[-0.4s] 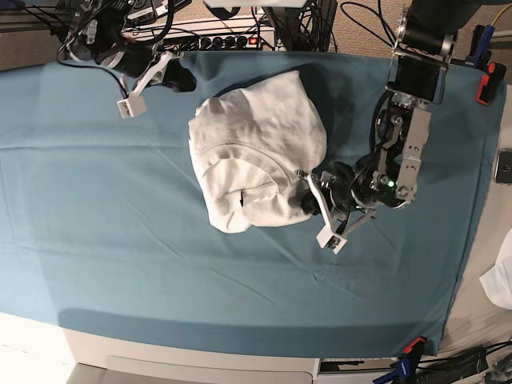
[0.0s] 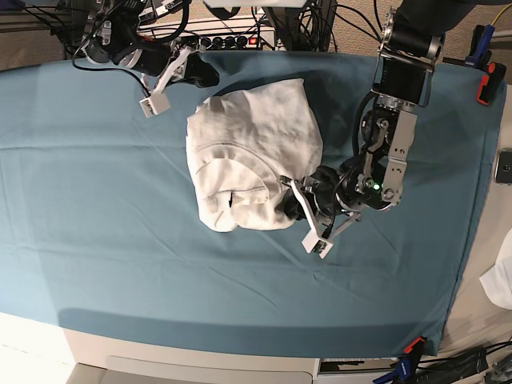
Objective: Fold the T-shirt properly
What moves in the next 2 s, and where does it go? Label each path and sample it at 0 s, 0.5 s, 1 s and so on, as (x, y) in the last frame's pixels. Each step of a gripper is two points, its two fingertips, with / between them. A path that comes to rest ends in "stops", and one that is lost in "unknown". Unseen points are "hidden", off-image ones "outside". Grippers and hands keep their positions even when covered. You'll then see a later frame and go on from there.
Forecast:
robot's left gripper: (288, 214)/(286, 213) (380, 248)/(359, 237) (473, 141)/(466, 133) outside outside
robot's right gripper: (211, 81)/(211, 81) (155, 87)/(147, 88) (87, 68)/(79, 70) (90, 32)/(83, 33) (132, 0)/(124, 2)

